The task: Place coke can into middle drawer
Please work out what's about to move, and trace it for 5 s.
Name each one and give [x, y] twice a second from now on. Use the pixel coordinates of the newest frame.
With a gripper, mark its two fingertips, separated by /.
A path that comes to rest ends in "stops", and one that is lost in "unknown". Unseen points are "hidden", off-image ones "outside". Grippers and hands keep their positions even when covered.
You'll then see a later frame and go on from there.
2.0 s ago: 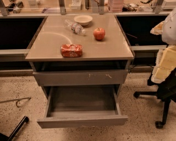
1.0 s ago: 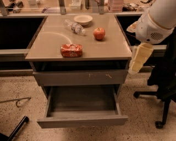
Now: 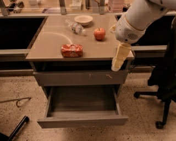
robot gripper: [115, 70]/[110, 29] [89, 65]/[82, 25] [64, 59]/[54, 20] [57, 53]/[48, 20] [60, 50]/[54, 22] [64, 51]/[60, 22] [69, 51]/[65, 22] [77, 54]/[74, 26] [77, 56]/[75, 29] [77, 59]/[76, 31] [76, 60]/[76, 34]

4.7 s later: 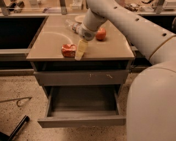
red coke can: [72, 51] [72, 51] [72, 50] [75, 55] [78, 60] [78, 61] [80, 70] [83, 79] [83, 82] [87, 91] [89, 93]
robot gripper: [78, 59]/[77, 33] [76, 60]/[75, 35] [75, 58]/[76, 44] [79, 63]/[79, 49] [82, 68]/[83, 54] [82, 69]/[82, 55] [83, 77]/[84, 64] [85, 86]/[87, 73] [85, 88]/[88, 76] [89, 99]/[92, 87] [90, 101]/[93, 89]

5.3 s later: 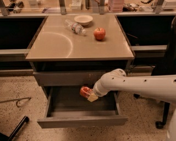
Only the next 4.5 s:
red coke can: [88, 93] [87, 97] [85, 101] [85, 104] [84, 106] [83, 107] [83, 107] [83, 106] [83, 107] [84, 108]
robot gripper: [90, 101]/[93, 89] [88, 104]/[91, 93] [87, 107]/[89, 97] [86, 110]/[89, 100] [86, 112]/[88, 102] [84, 113]/[87, 103] [84, 113]/[87, 103] [84, 113]/[87, 102] [84, 114]/[87, 100] [84, 115]/[87, 98]

